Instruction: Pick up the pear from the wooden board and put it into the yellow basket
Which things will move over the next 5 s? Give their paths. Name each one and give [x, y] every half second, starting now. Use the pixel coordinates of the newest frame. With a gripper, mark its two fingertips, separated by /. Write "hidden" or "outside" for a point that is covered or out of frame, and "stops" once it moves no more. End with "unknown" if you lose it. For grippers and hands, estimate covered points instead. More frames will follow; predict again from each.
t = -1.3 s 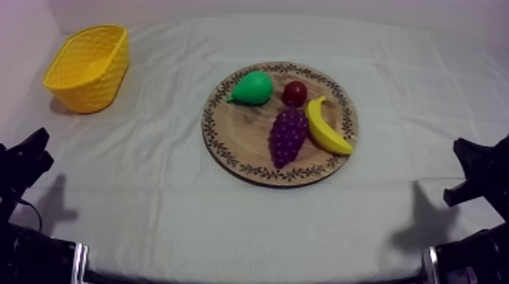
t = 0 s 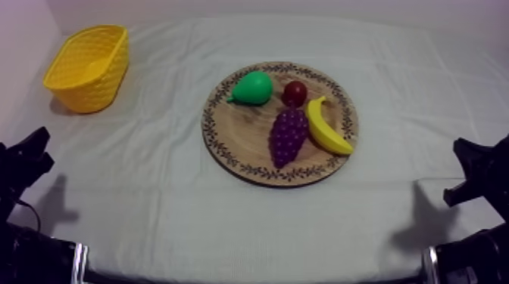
green toy pear: [252, 88] [252, 88] [252, 88] [252, 88] [252, 88] [252, 88] [252, 88] [253, 89] [253, 87] [250, 85] [234, 64]
robot's left gripper: [47, 134]/[47, 134] [25, 86]/[25, 86] [46, 9]/[47, 9] outside outside [229, 14]/[256, 58] [243, 60]/[262, 103] [244, 75]/[261, 116] [253, 80]/[268, 116] [254, 82]/[266, 110] [243, 65]/[259, 93]

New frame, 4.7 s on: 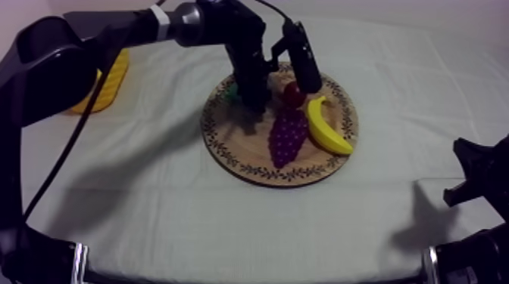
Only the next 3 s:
green toy pear: [248, 84] [225, 51] [122, 10] [109, 42] [103, 62] stops
robot's left gripper: [251, 81]/[264, 109] [223, 43]/[243, 69] [119, 2]/[145, 17] [73, 22]/[105, 33] [55, 22]/[87, 24] [27, 61]/[33, 60] [43, 131]/[43, 131]

